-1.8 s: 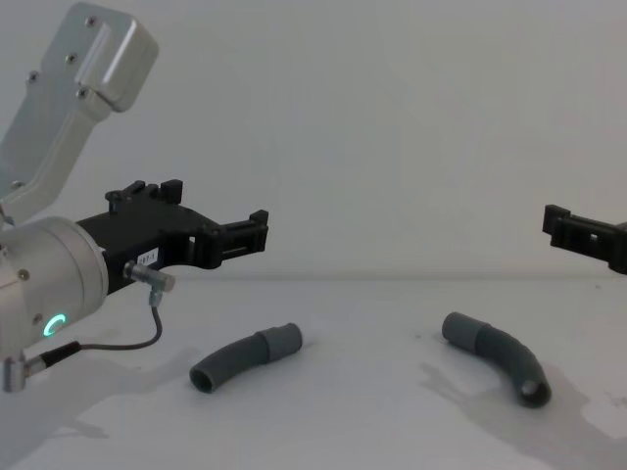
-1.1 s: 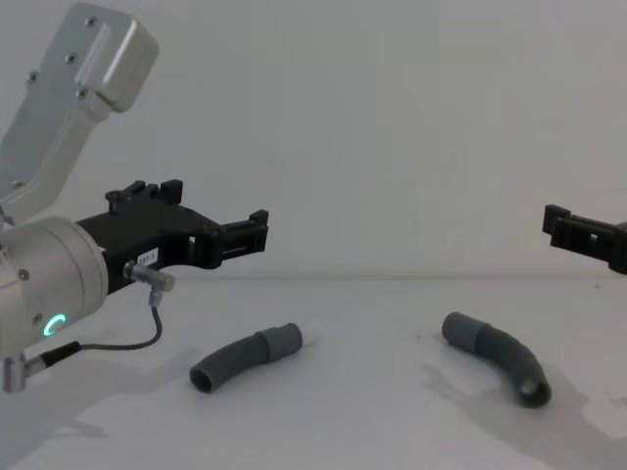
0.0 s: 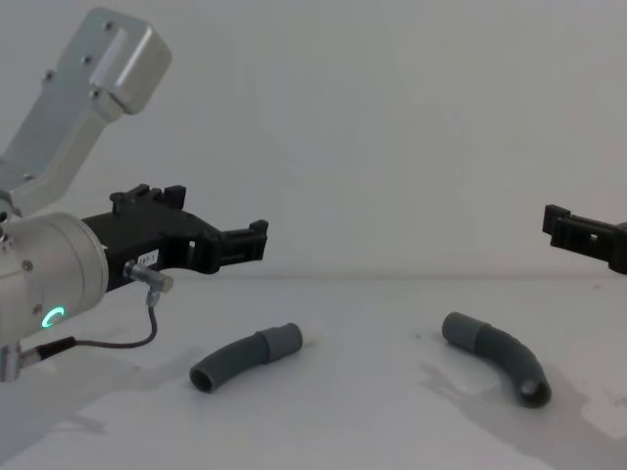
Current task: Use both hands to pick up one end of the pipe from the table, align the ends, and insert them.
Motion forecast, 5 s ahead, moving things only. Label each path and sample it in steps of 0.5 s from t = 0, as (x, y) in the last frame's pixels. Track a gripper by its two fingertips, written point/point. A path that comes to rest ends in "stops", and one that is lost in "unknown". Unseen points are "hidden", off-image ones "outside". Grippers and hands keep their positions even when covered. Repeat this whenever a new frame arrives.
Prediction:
gray hose with white connector: (250, 354) (250, 354) (250, 354) (250, 354) (250, 354) (250, 354) (250, 354) (246, 351) (242, 346) (238, 342) (238, 342)
robot's left gripper: (182, 192)/(261, 228) (189, 233)/(257, 275) (207, 279)/(267, 320) (220, 295)/(277, 334) (233, 305)/(286, 343) (238, 313)/(290, 350) (229, 320)/(282, 357) (229, 325)/(273, 357) (237, 335)/(258, 350) stops
robot's right gripper: (549, 217)/outside (549, 217)/outside (549, 217)/outside (549, 217)/outside (549, 217)/outside (549, 217)/outside (549, 217)/outside (549, 217)/outside (549, 217)/outside (549, 217)/outside (539, 231)/(625, 214)

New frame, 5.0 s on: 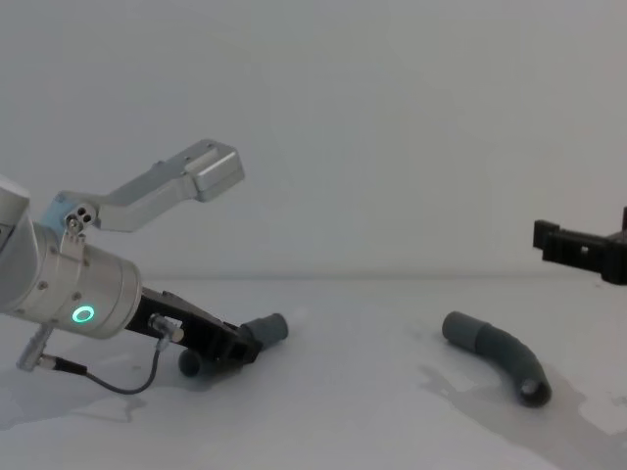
robot's right gripper: (539, 231)/(625, 214) (519, 271)/(596, 251) (500, 280)/(573, 262) (493, 302)/(563, 280) (478, 324)/(547, 300) (465, 342)/(533, 319) (461, 352)/(529, 332) (458, 361)/(526, 342) (464, 363)/(516, 349) (481, 359)/(502, 354) (481, 359)/(500, 354)

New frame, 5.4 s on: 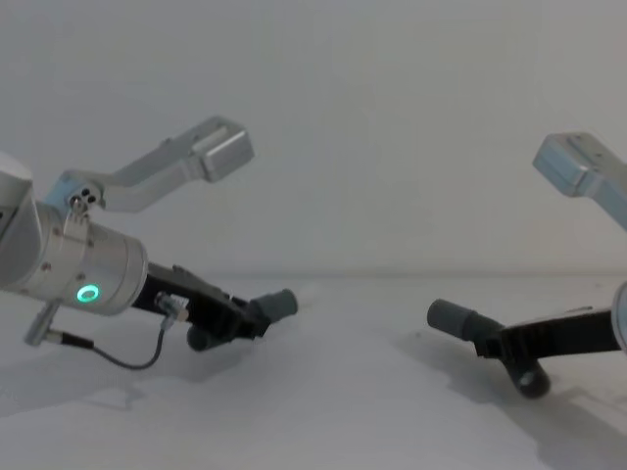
gray hose with white connector: (247, 317) (265, 244) (273, 229) (281, 214) (283, 211) (280, 215) (278, 219) (279, 223) (282, 225) stops
gray hose with wide cuff: (494, 340) (493, 288) (490, 267) (488, 246) (484, 241) (479, 247) (473, 253) (471, 250) (471, 244) (467, 244) (461, 246)
robot's left gripper: (247, 312)/(264, 326) (269, 236)/(283, 252) (280, 194)/(290, 214) (289, 194)/(294, 215) (284, 201)/(285, 222) (282, 205)/(281, 226) (283, 209)/(282, 229) (284, 213)/(283, 233) (288, 215)/(287, 236) (294, 214)/(294, 235) (289, 215)/(288, 236)
robot's right gripper: (479, 344)/(498, 338) (477, 294)/(494, 285) (476, 266)/(491, 254) (472, 252)/(482, 235) (469, 254)/(478, 234) (464, 267)/(472, 247) (458, 270)/(466, 249) (456, 265)/(464, 245) (454, 258)/(463, 239) (450, 257)/(459, 239) (445, 260)/(454, 242)

